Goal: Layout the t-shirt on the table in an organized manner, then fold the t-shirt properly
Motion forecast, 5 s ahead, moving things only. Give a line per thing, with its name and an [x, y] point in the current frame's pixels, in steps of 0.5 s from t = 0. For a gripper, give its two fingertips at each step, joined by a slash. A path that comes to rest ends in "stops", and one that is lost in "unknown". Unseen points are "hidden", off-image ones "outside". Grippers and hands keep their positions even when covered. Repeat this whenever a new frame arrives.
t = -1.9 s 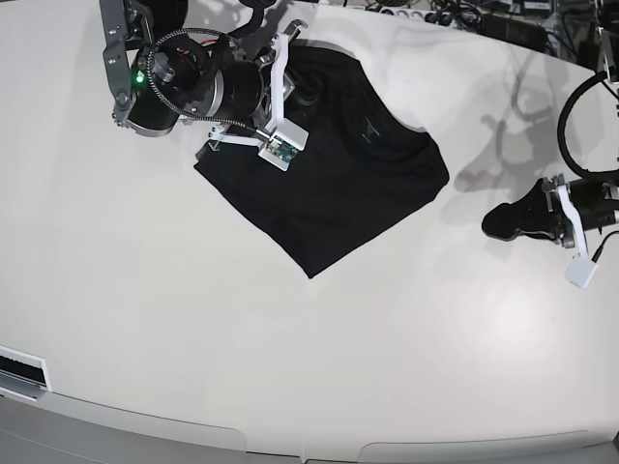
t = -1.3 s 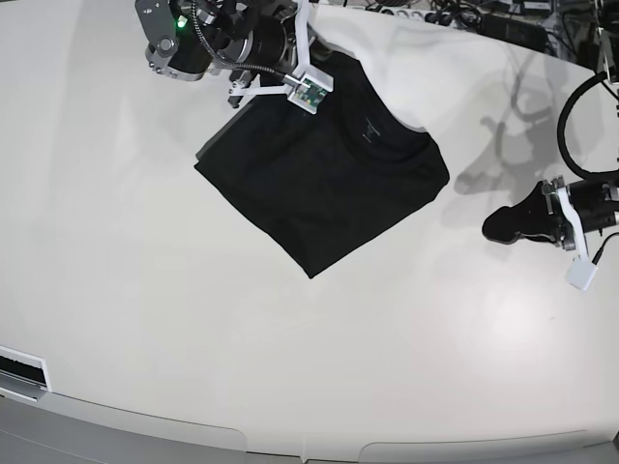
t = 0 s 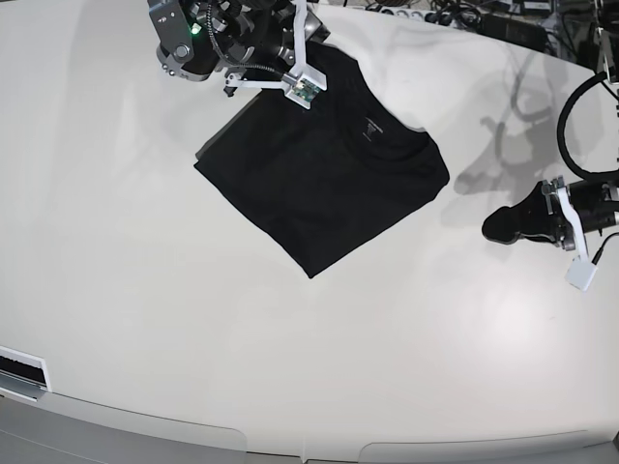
black t-shirt: [323, 161] [323, 161] [323, 161] [323, 162] [323, 167] [324, 181] [327, 186] [329, 180] [314, 169] [309, 166] [311, 163]
robot's left gripper: [497, 235]/[496, 235] [495, 236]/[495, 236] [400, 186]/[400, 185] [291, 87]/[291, 87] [302, 98]/[302, 97] [390, 185]/[390, 184] [414, 250]/[413, 250] [406, 205]/[405, 204] [406, 203]/[406, 203] [413, 212]/[412, 211] [444, 252]/[443, 252]
robot's right gripper: [332, 28]/[316, 53] [361, 132]/[360, 133] [340, 265]/[339, 266] [335, 272]/[334, 273] [297, 259]/[296, 260] [233, 227]/[232, 228] [234, 272]/[234, 272] [273, 207]/[272, 208] [224, 121]/[224, 122] [222, 100]/[221, 101] [195, 148]/[194, 149]

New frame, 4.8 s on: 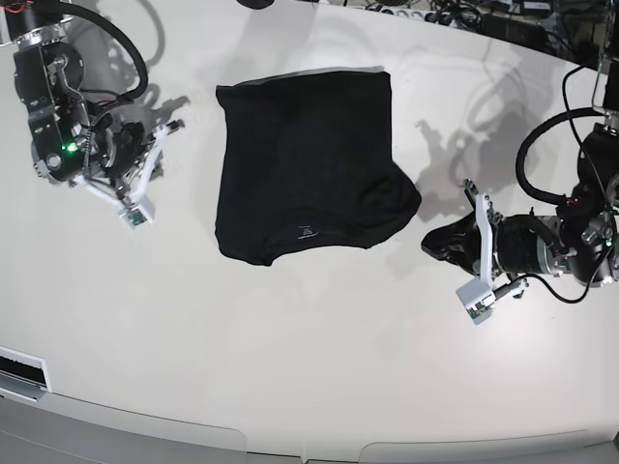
black t-shirt: [309, 166] [313, 158] [312, 155] [310, 153] stops
robot's left gripper: [440, 252]/[440, 252] [441, 234]/[441, 234] [485, 257]/[485, 256] [440, 159]/[440, 159] [393, 127]/[393, 126] [422, 135]/[421, 134] [426, 38]/[426, 38] outside outside outside [397, 15]/[397, 15]
robot's right gripper: [168, 162]/[167, 163] [259, 98]/[258, 99] [235, 133]/[234, 134] [157, 177]/[157, 178] [154, 182]/[153, 183] [152, 194]/[151, 195] [147, 47]/[146, 48] outside outside outside [247, 4]/[246, 4]

